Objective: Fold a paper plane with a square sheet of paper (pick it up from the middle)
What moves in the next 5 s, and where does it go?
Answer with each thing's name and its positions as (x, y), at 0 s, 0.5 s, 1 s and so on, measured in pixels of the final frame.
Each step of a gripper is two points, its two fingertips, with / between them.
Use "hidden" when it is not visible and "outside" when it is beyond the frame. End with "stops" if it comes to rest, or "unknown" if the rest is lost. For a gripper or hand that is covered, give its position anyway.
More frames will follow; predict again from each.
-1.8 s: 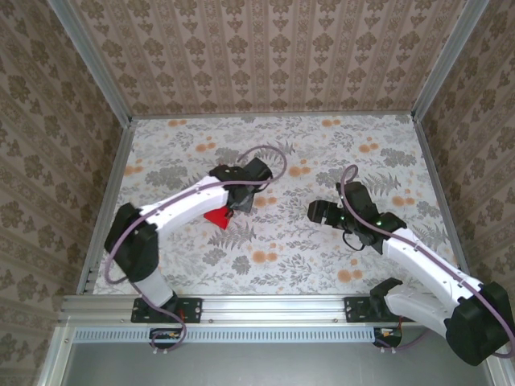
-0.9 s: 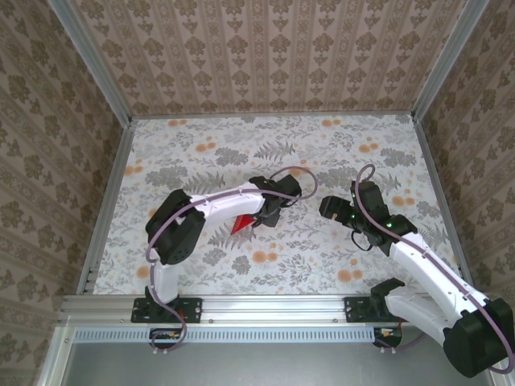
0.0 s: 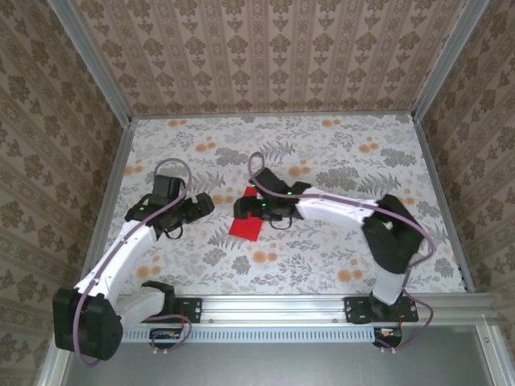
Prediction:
red paper sheet: (251, 214) (251, 214) (277, 245) (287, 252) (286, 250) (282, 243) (277, 236) (278, 237) (286, 239) (291, 239) (291, 239)
robot's left gripper: (183, 217)/(208, 205) (173, 221)/(195, 205) (184, 220)/(205, 206) (212, 222)/(232, 215) (225, 224)/(246, 218) (222, 223)/(244, 217) (205, 225)/(225, 214) (201, 225)/(222, 214) (204, 226)/(223, 215) (241, 221)/(251, 218) (292, 218)/(296, 217)
robot's right gripper: (239, 212)/(262, 214) (219, 222)/(241, 221) (244, 247)/(264, 241) (274, 236)/(296, 238) (296, 235)/(316, 243) (288, 222)/(309, 228) (267, 212)/(285, 214) (248, 247)/(260, 247) (267, 262)/(277, 256) (293, 243)/(308, 243) (317, 238)/(332, 246)

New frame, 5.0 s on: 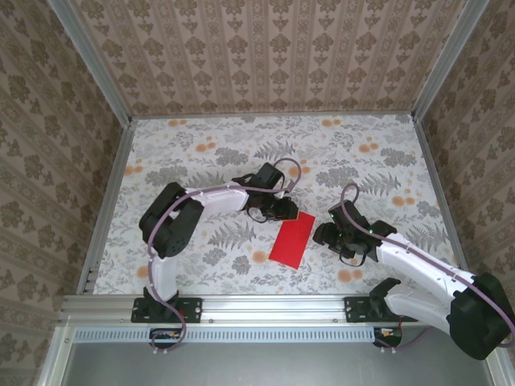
red paper sheet: (291, 239) (287, 236) (270, 230) stops
robot's left gripper: (292, 218)/(296, 217) (282, 221)/(286, 220) (261, 217)/(264, 216) (260, 217)/(263, 216) (260, 217)/(263, 216) (260, 217)/(263, 216) (257, 217)/(259, 216) (258, 218)/(260, 217) (261, 225)/(263, 225) stops
robot's right gripper: (317, 238)/(332, 246) (313, 238)/(328, 246) (287, 245)/(301, 250) (276, 248)/(287, 252) (272, 247)/(282, 251) (268, 244)/(278, 249) (270, 242)/(278, 246) (279, 245)/(279, 245) (284, 248)/(285, 248) (276, 243)/(276, 243) (273, 242)/(274, 242)

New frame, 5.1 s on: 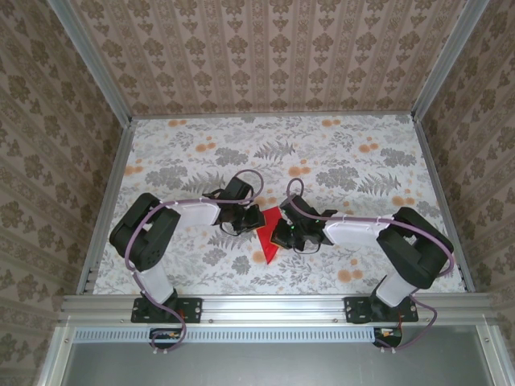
robot's left gripper: (261, 226)/(262, 225) (261, 226)/(262, 225) (261, 226)/(262, 225) (261, 226)/(262, 225) (261, 226)/(262, 225) (261, 226)/(262, 225) (261, 226)/(262, 225) (261, 226)/(262, 225) (246, 218)/(249, 217) (243, 225)/(246, 224) (252, 227)/(252, 227)
robot's right gripper: (273, 241)/(273, 241) (271, 241)/(271, 241) (271, 244)/(272, 244) (271, 244)/(271, 244) (271, 244)/(271, 244) (271, 244)/(271, 244) (270, 244)/(270, 244) (268, 244)/(270, 245) (262, 241)/(271, 244) (261, 241)/(271, 244) (269, 244)/(269, 245)

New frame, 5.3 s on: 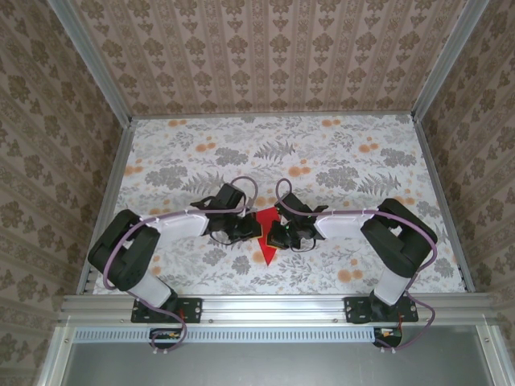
robot's right gripper: (269, 244)/(269, 245) (269, 244)/(269, 244) (270, 244)/(270, 244) (270, 251)/(270, 251) (268, 258)/(268, 258) (266, 262)/(266, 263) (270, 249)/(271, 250) (272, 245)/(273, 245) (276, 240)/(277, 241) (277, 238)/(278, 238) (279, 229)/(280, 229)

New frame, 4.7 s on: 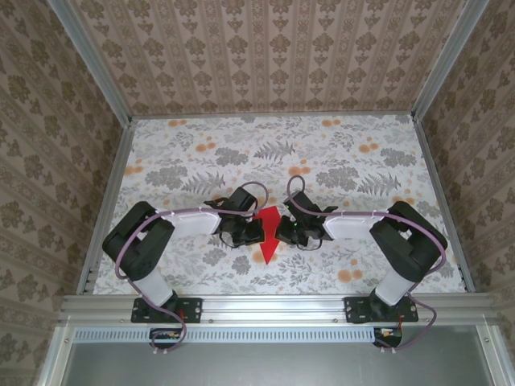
red paper sheet: (268, 230) (268, 230) (268, 230) (270, 226) (271, 224) (273, 222) stops
robot's left gripper: (261, 241)/(261, 241) (261, 241)/(261, 241) (261, 240)/(261, 240) (262, 234)/(262, 234) (261, 231)/(261, 231) (258, 220)/(263, 220) (263, 237)/(265, 236) stops
robot's right gripper: (278, 237)/(278, 237) (279, 229)/(279, 229) (288, 225)/(288, 225) (278, 226)/(279, 226) (278, 231)/(279, 232) (280, 232)/(280, 232) (280, 231)/(281, 231) (280, 231)/(281, 231) (281, 231)/(281, 231) (275, 229)/(276, 229) (276, 233)/(276, 233)

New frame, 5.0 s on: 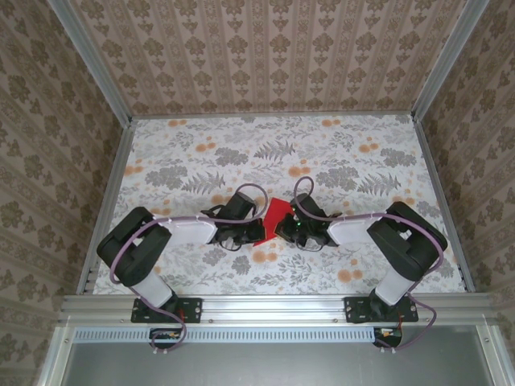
robot's left gripper: (263, 236)/(263, 236) (264, 237)/(264, 237) (266, 235)/(266, 235) (260, 237)/(260, 237) (247, 240)/(247, 240) (259, 238)/(259, 238) (263, 236)/(263, 236) (253, 239)/(253, 239) stops

